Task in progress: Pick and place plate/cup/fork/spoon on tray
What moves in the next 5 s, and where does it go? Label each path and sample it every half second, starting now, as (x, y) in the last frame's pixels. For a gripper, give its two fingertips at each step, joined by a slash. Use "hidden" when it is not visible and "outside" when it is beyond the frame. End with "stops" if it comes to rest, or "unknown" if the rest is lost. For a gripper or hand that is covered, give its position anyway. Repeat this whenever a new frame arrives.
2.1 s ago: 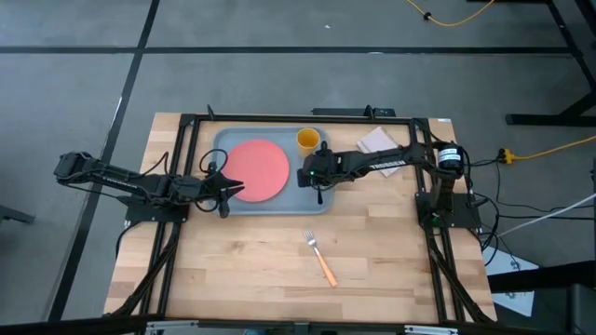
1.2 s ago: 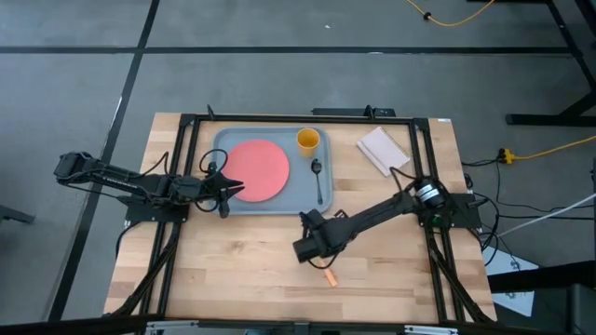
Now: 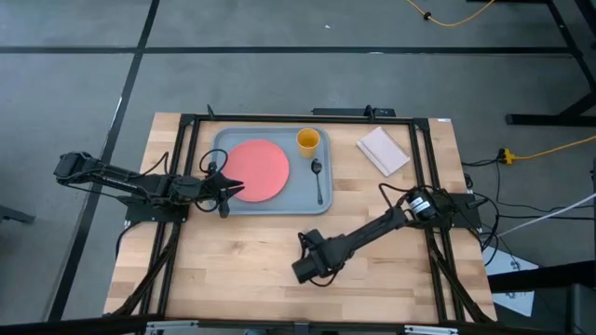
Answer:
robot's right gripper: (318, 256)/(320, 255) (301, 227)/(303, 226) (301, 186)/(303, 185) (301, 180)/(304, 180) (301, 181)/(303, 181) (301, 181)/(305, 181) (300, 181)/(304, 180) (299, 181)/(304, 180) (317, 216)/(320, 212) (350, 209)/(353, 206) (353, 202)/(354, 198)

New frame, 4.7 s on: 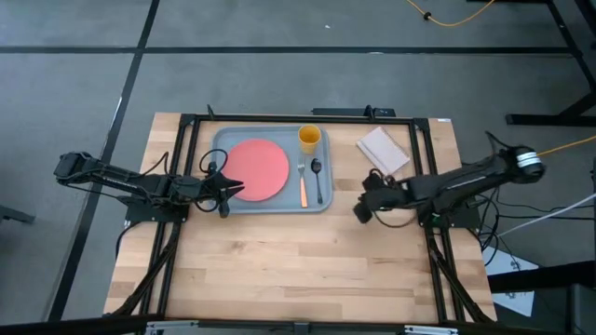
robot's right gripper: (358, 199)/(362, 197) (354, 208)/(354, 204) (358, 219)/(357, 214) (365, 217)/(364, 212) (374, 213)/(372, 208) (379, 212)/(377, 207) stops

